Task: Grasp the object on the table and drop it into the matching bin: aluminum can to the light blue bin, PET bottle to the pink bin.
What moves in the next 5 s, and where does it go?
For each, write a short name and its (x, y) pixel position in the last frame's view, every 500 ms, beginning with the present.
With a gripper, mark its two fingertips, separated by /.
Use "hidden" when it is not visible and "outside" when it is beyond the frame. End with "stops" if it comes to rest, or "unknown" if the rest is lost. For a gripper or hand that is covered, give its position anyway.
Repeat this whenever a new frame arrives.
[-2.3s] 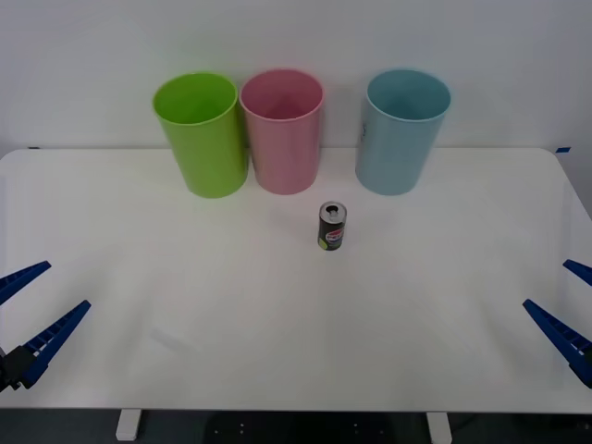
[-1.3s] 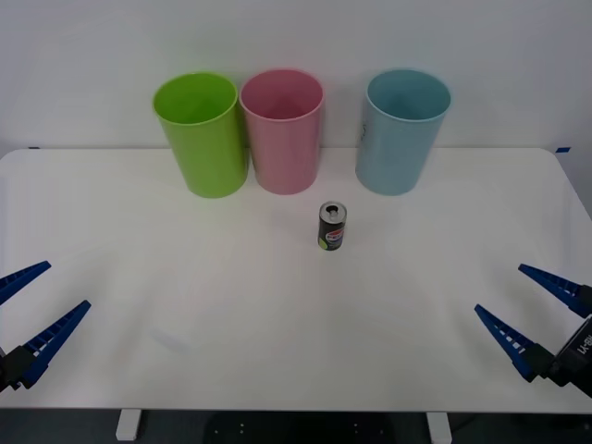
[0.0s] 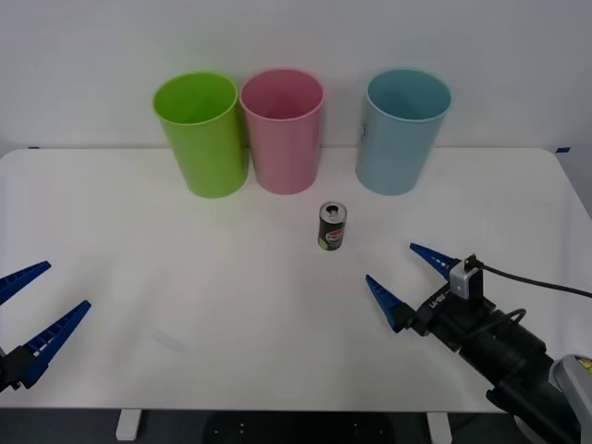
black Pepsi can: (332, 226) (332, 226) (332, 226) (332, 226) (332, 226) (331, 226) (332, 223) (347, 206) (379, 178) (418, 147) (456, 116)
robot's right gripper: (370, 276)/(411, 247) (342, 265)/(381, 239) (322, 251)/(362, 229) (308, 236)/(348, 217) (303, 233)/(343, 215) (315, 227)/(330, 220) (323, 220)/(326, 219) (326, 201)/(328, 200) (375, 186)/(377, 185) (414, 153)/(416, 152) (441, 111)/(444, 110)

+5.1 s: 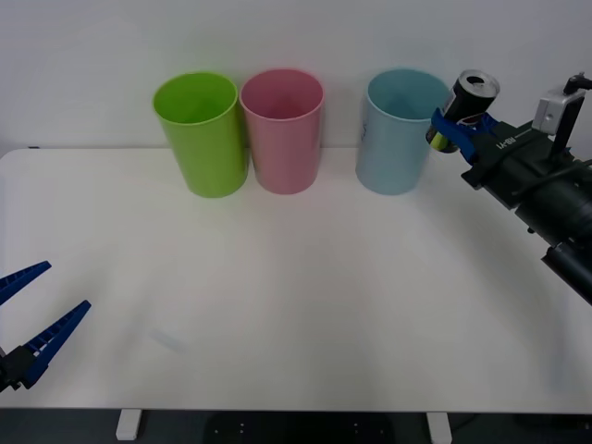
black Pepsi can: (462, 112) (451, 79) (434, 59) (423, 54) hidden hidden hidden hidden hidden hidden hidden
robot's right gripper: (442, 104)/(445, 103) (435, 71)/(438, 70) (419, 52)/(422, 51) (409, 49)/(412, 48) (404, 49)/(413, 48) (384, 52)/(433, 44) (379, 52)/(428, 44) (381, 78)/(428, 62) (391, 130)/(433, 104) (411, 187)/(443, 152) (430, 236)/(459, 191)

